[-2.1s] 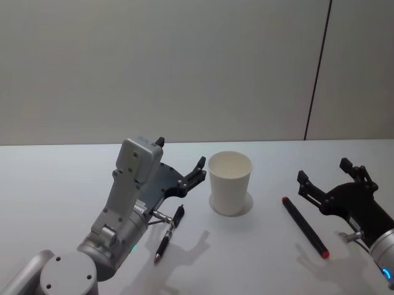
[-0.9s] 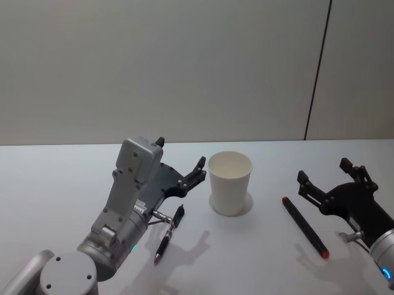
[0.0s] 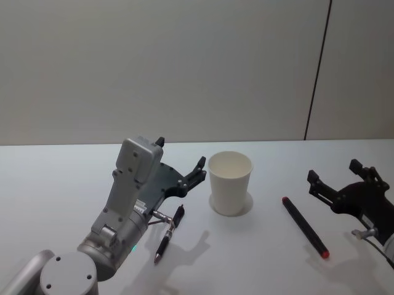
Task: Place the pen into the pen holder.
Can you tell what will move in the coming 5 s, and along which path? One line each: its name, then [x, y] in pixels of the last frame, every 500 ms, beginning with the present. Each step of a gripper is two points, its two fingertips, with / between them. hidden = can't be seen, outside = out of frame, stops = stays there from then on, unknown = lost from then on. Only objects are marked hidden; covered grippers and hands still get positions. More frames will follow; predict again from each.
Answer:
robot's right gripper: [312, 176]/[353, 164] [310, 177]/[350, 166] [301, 181]/[338, 170] [294, 187]/[330, 178] [293, 195]/[328, 189] [289, 206]/[323, 200] [283, 212]/[316, 204] [284, 214]/[317, 206] [287, 214]/[319, 205] [284, 214]/[316, 205] [280, 216]/[311, 206]

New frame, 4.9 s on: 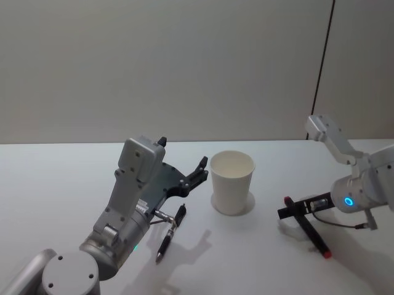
black marker with red ends: [305, 227] [305, 227] [305, 227] [305, 227] [305, 227] [306, 227] [309, 225] [310, 214] [309, 196] [305, 176] [297, 157]
robot's right gripper: [281, 215]/[312, 206] [279, 217]/[309, 205] [278, 217]/[308, 204] [278, 216]/[308, 204] [284, 214]/[303, 207] [291, 213]/[297, 210] [291, 212]/[297, 209] [292, 196]/[298, 194] [293, 176]/[299, 174] [289, 156]/[295, 153] [283, 135]/[290, 131]

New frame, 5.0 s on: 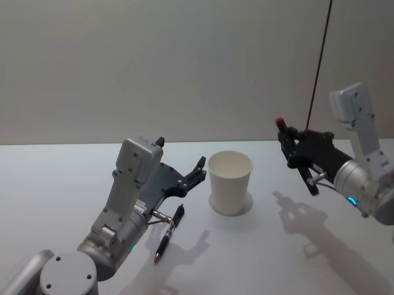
black marker with red ends: [297, 157] [285, 140] [270, 135] [257, 131] [248, 131] [240, 130] [233, 131] [231, 136] [229, 140] [229, 145] [227, 154]
robot's right gripper: [283, 135]/[290, 131] [272, 119]/[279, 115] [256, 116]/[262, 112] [244, 110]/[250, 106] [232, 108]/[239, 104] [228, 109]/[234, 105] [225, 111]/[231, 108] [222, 117]/[228, 113] [221, 122]/[227, 118] [221, 126]/[227, 123] [218, 130]/[233, 120]

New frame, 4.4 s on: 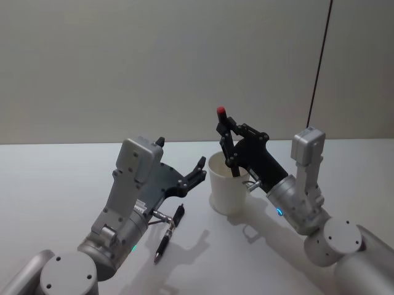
black marker with red ends: [229, 143] [227, 152] [225, 162] [223, 171] stops
robot's right gripper: [221, 126]/[227, 122] [218, 129]/[231, 121] [213, 133]/[241, 117] [218, 134]/[251, 114] [239, 135]/[274, 117] [264, 140]/[300, 123] [288, 146]/[325, 131] [306, 154]/[343, 140] [316, 165]/[353, 153] [319, 170]/[357, 159] [321, 172]/[359, 161]

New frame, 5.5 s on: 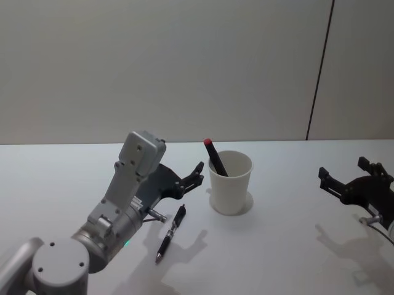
robot's left gripper: [160, 145]/[197, 167] [152, 158]/[186, 179] [142, 176]/[176, 196] [138, 191]/[171, 210] [138, 204]/[171, 221] [142, 216]/[175, 232] [146, 224]/[179, 241] [148, 228]/[181, 245] [150, 229]/[182, 246] [152, 229]/[180, 243] [159, 233]/[172, 239]

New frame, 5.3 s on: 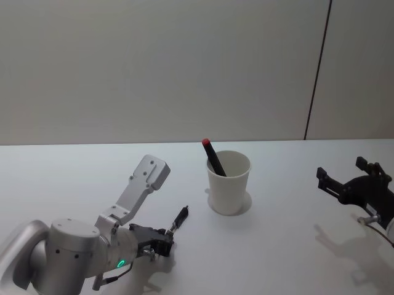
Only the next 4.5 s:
black and silver ballpoint pen: [170, 233] [170, 231] [167, 219] [160, 197] [151, 177] [148, 159] [159, 151] [182, 151] [208, 152] [231, 152]
robot's left gripper: [163, 236]/[168, 238] [163, 236]/[168, 239] [160, 222]/[165, 224] [150, 201]/[155, 204] [140, 183]/[145, 185] [139, 165]/[144, 167] [149, 159]/[154, 162] [171, 162]/[175, 165] [195, 163]/[199, 166] [218, 162]/[222, 166]

